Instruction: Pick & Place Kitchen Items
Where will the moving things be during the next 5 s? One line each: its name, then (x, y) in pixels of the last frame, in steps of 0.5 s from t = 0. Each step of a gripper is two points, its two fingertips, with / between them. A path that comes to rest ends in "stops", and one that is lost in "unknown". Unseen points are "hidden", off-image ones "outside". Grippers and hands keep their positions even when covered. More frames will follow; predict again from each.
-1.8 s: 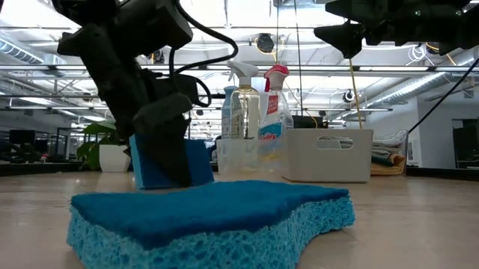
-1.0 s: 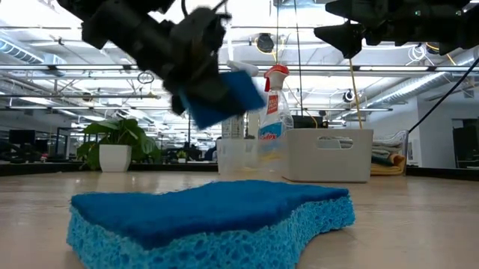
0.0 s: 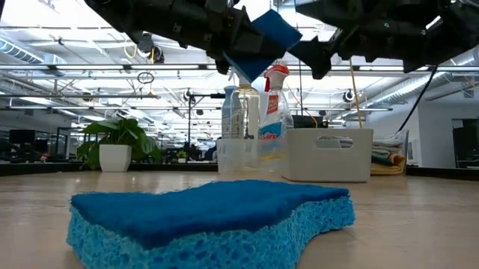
blue rectangular sponge: (263, 46) (262, 44) (262, 42) (265, 37) (278, 30) (296, 50) (312, 102) (311, 121) (311, 136) stops
robot's left gripper: (284, 51)/(284, 51) (284, 49)/(285, 49) (284, 49)/(285, 48) (283, 50)/(285, 47) (279, 59)/(288, 42) stops
robot's right gripper: (294, 28)/(280, 56) (282, 28)/(274, 50) (277, 41)/(275, 46) (277, 42)/(277, 42) (290, 28)/(290, 28) (304, 41)/(304, 41) (315, 93)/(315, 93) (316, 122)/(316, 122) (313, 128)/(313, 127) stops

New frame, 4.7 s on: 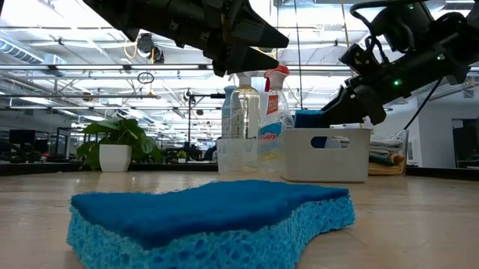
blue rectangular sponge: (311, 139) (310, 139) (324, 157) stops
blue wavy scrub sponge: (210, 226) (210, 226) (210, 226) (210, 226) (214, 211) (219, 195) (222, 185) (225, 185) (235, 185) (235, 158) (246, 102)
robot's left gripper: (278, 62)/(287, 43) (278, 62)/(287, 43) (277, 65)/(287, 45) (241, 64)/(196, 38) (222, 145)/(215, 145) (225, 186)/(224, 186) (219, 122)/(218, 122) (206, 168)/(217, 153) (199, 218)/(213, 217) (210, 212)/(210, 213) (242, 84)/(242, 84)
robot's right gripper: (312, 128)/(313, 124) (312, 127)/(313, 124) (313, 92)/(313, 95) (315, 89)/(315, 93) (315, 89)/(315, 93) (315, 90)/(315, 94) (315, 90)/(315, 94) (315, 90)/(315, 94) (315, 90)/(315, 93) (315, 89)/(315, 93) (311, 75)/(312, 82)

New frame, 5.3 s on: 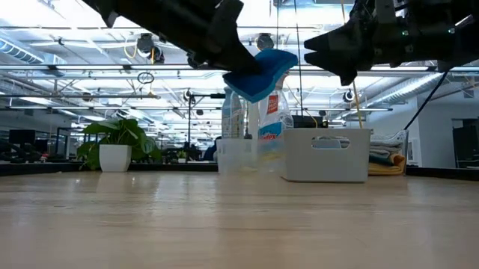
blue wavy scrub sponge: (260, 75) (260, 76) (261, 74) (269, 73) (296, 93) (315, 133) (317, 136) (324, 145) stops
robot's left gripper: (260, 69)/(261, 69) (261, 66)/(262, 66) (260, 67)/(261, 67) (263, 75)/(268, 59) (260, 75)/(261, 37) (261, 76)/(265, 42) (260, 77)/(265, 43) (261, 75)/(263, 46) outside (128, 21)/outside (124, 86)/(125, 74)
robot's right gripper: (304, 57)/(302, 66) (281, 56)/(279, 75) (268, 64)/(268, 71) (272, 68)/(272, 68) (298, 82)/(298, 82) (304, 126)/(304, 126) (305, 124)/(303, 123) (311, 73)/(311, 80) (331, 35)/(329, 50) (365, 23)/(359, 38) (383, 15)/(375, 32)

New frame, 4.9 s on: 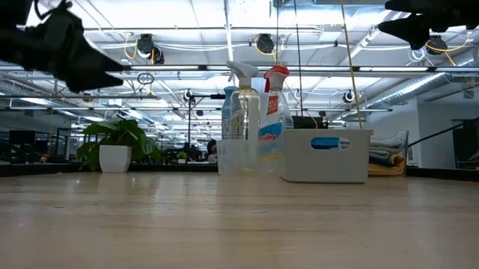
robot's left gripper: (126, 79)/(126, 66) (126, 89)/(122, 76) (127, 74)/(115, 58) (127, 79)/(114, 62) (127, 80)/(113, 72) stops
robot's right gripper: (380, 17)/(372, 34) (385, 17)/(377, 35) (386, 20)/(368, 40) (375, 55)/(360, 69) (376, 84)/(361, 93) stops

